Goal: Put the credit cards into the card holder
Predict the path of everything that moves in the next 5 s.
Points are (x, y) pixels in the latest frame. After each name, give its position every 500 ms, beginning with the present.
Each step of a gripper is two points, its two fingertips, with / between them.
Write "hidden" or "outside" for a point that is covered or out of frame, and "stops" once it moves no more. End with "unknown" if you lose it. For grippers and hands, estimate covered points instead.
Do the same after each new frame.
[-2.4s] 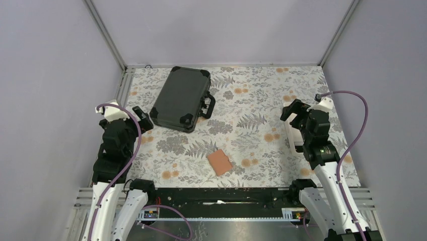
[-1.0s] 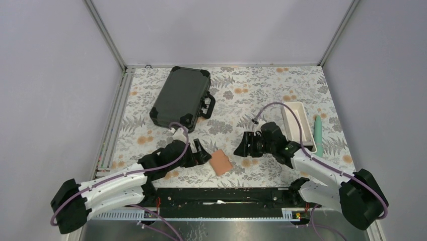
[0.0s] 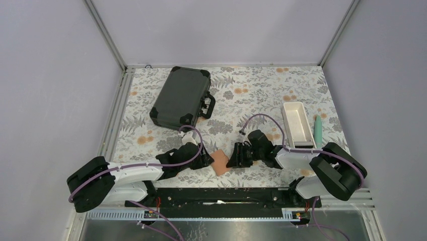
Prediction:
brown card holder with blue sleeves: (220, 162) (220, 162) (220, 161) (224, 149) (227, 143) (228, 149) (226, 149) (218, 140) stops
robot's left gripper: (205, 161)/(213, 159) (208, 162)/(214, 161) (205, 160)/(215, 159) (198, 140)/(215, 148) (204, 143)/(221, 157) (220, 147)/(228, 155) (223, 151)/(225, 153) (210, 139)/(212, 140) (214, 144)/(215, 145) stops
robot's right gripper: (226, 166)/(231, 166) (224, 166)/(227, 166) (223, 163)/(223, 163) (226, 143)/(226, 143) (234, 146)/(234, 146) (232, 151)/(232, 151) (233, 140)/(241, 146) (226, 138)/(230, 140) (222, 133)/(223, 133) (222, 135)/(223, 135) (219, 136)/(220, 137)

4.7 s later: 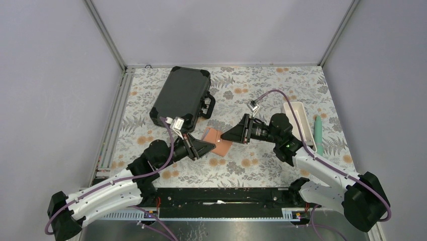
brown card holder with blue sleeves: (218, 142) (218, 141) (218, 141) (218, 143) (216, 144) (213, 145) (212, 146) (212, 150) (213, 153) (215, 155) (216, 155)
robot's left gripper: (214, 144)/(215, 144) (215, 143)/(216, 144) (215, 143)/(216, 144) (213, 146)/(215, 146) (212, 147)/(214, 147) (209, 146)/(210, 146) (209, 148)/(211, 148) (208, 152)/(209, 152) (209, 154)/(210, 155) (211, 155)/(212, 156) (213, 156)/(213, 157)
robot's right gripper: (221, 136)/(221, 137) (219, 136)/(219, 136) (218, 136)/(218, 136) (218, 139)/(218, 139) (219, 135)/(221, 138) (223, 129)/(227, 127) (210, 146)/(214, 144) (215, 142)/(220, 140) (221, 144)/(223, 142) (220, 149)/(221, 146) (219, 153)/(220, 150)

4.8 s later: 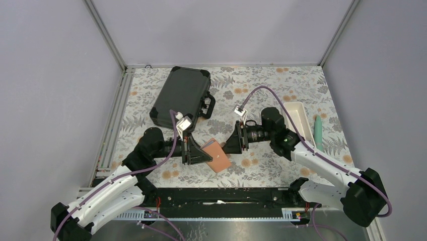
brown card holder with blue sleeves: (216, 156) (216, 154) (225, 143) (225, 142) (224, 141) (220, 146) (217, 153) stops
robot's left gripper: (212, 156)/(212, 157) (211, 150)/(214, 155) (202, 140)/(211, 143) (209, 142)/(217, 142) (215, 144)/(219, 143) (212, 147)/(212, 146) (207, 155)/(208, 155) stops
robot's right gripper: (220, 152)/(221, 149) (216, 153)/(216, 153) (227, 142)/(227, 142) (230, 140)/(230, 140) (229, 140)/(229, 140) (229, 141)/(234, 140) (224, 142)/(227, 142) (210, 150)/(211, 150) (208, 152)/(209, 151) (219, 151)/(220, 151) (223, 156)/(225, 156)

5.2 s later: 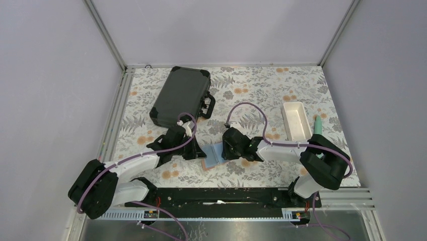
black credit card: hidden hidden (304, 148) (304, 148) (303, 148) (303, 147) (303, 146) (302, 145) (302, 143) (299, 142) (271, 142)
robot's right gripper: (223, 155)/(226, 155) (245, 126)/(259, 131) (287, 120)/(300, 133) (299, 125)/(307, 140) (298, 132)/(304, 148) (298, 136)/(302, 147) (300, 137)/(303, 144) (301, 138)/(302, 141) (303, 142)/(303, 142) (308, 139)/(308, 139) (292, 127)/(292, 127)

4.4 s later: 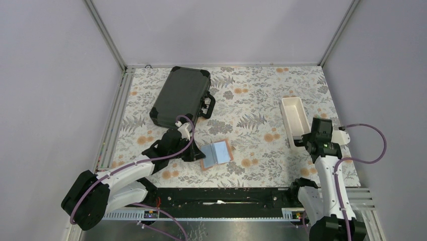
black credit card: (302, 142) (274, 142) (246, 142) (227, 144) (222, 149) (218, 154) (216, 156) (215, 157) (212, 156) (209, 157) (208, 158)
robot's right gripper: (307, 140)/(307, 140) (296, 128)/(296, 128) (247, 132)/(247, 132) (227, 148)/(227, 148) (224, 151)/(224, 151) (221, 156)/(221, 156) (219, 156)/(219, 156) (218, 158)/(218, 158) (215, 157)/(215, 157) (212, 158)/(212, 158) (210, 159)/(210, 159)

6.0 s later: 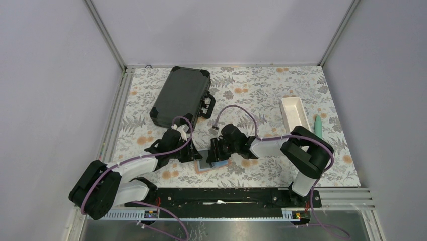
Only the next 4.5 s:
robot's right gripper: (207, 161)/(210, 160) (203, 162)/(208, 161) (203, 163)/(208, 161) (205, 157)/(216, 153) (247, 127)/(264, 130) (284, 121)/(300, 131) (297, 121)/(307, 134) (296, 130)/(304, 143) stops

